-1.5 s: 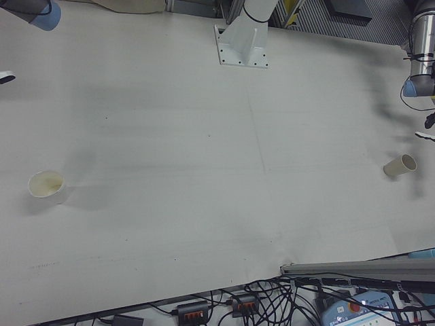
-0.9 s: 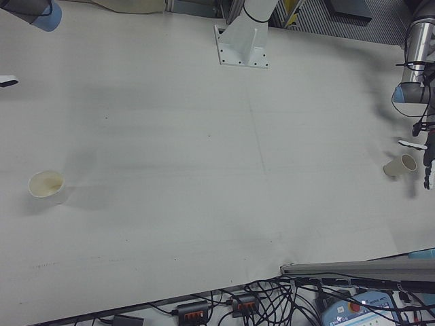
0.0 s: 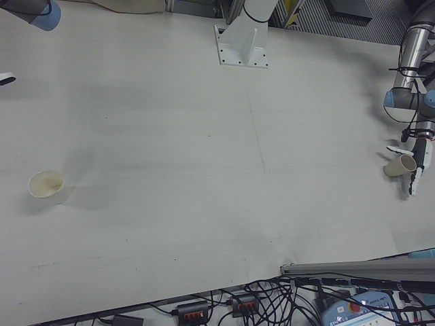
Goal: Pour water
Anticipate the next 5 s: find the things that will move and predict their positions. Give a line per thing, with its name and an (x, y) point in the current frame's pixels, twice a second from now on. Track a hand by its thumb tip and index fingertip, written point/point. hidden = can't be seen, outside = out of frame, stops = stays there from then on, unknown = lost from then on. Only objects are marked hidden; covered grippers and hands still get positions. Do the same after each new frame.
white paper cup: (49, 187) (49, 187) (49, 187) (49, 187) (49, 187) (49, 187) (49, 187) (49, 187) (51, 186) (57, 177) (68, 162)
beige paper cup: (400, 166) (399, 166) (399, 166) (402, 164) (405, 162) (408, 161) (410, 160) (413, 158) (415, 158) (415, 158) (394, 156)
left robot hand: (15, 79)/(0, 120) (9, 75)/(0, 117) (3, 72)/(0, 114) outside outside outside outside outside (69, 160)/(46, 215) (71, 166)/(62, 192) (77, 150)/(73, 173)
right robot hand: (387, 147)/(412, 194) (387, 148)/(404, 185) (386, 148)/(395, 176) (387, 151)/(395, 173) (389, 154)/(398, 172) (391, 157)/(400, 170) (393, 156)/(403, 169) (396, 154)/(405, 167) (398, 153)/(407, 166) (398, 153)/(408, 166) (377, 151)/(384, 164)

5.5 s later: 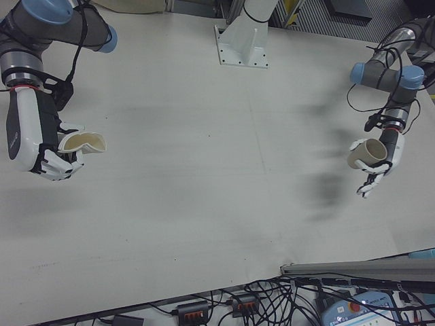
white paper cup: (80, 147) (118, 125) (156, 104) (180, 104) (189, 110) (194, 111) (198, 111) hidden hidden hidden hidden
beige paper cup: (367, 154) (309, 142) (253, 131) (239, 131) (227, 128) (227, 127) (230, 128) (280, 145) (334, 164) (365, 171) (387, 174)
left robot hand: (84, 128)/(82, 158) (121, 110)/(123, 138) (157, 93)/(163, 119) (183, 96)/(192, 122) (192, 103)/(203, 128) (196, 104)/(205, 128) (200, 105)/(205, 126) outside outside outside outside
right robot hand: (351, 149)/(355, 162) (295, 139)/(296, 150) (243, 130)/(238, 140) (229, 129)/(223, 139) (218, 126)/(212, 135) (218, 126)/(212, 135) (220, 126)/(215, 135) (267, 142)/(265, 152) (318, 159)/(320, 171) (349, 167)/(353, 178) (371, 171)/(377, 181)

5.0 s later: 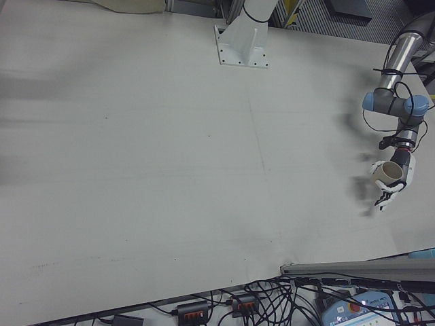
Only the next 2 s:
beige paper cup: (387, 174) (396, 172) (406, 169) stops
right robot hand: (371, 171)/(377, 181) (381, 169)/(387, 179) (391, 167)/(398, 177) (395, 161)/(402, 179) (394, 151)/(401, 184)

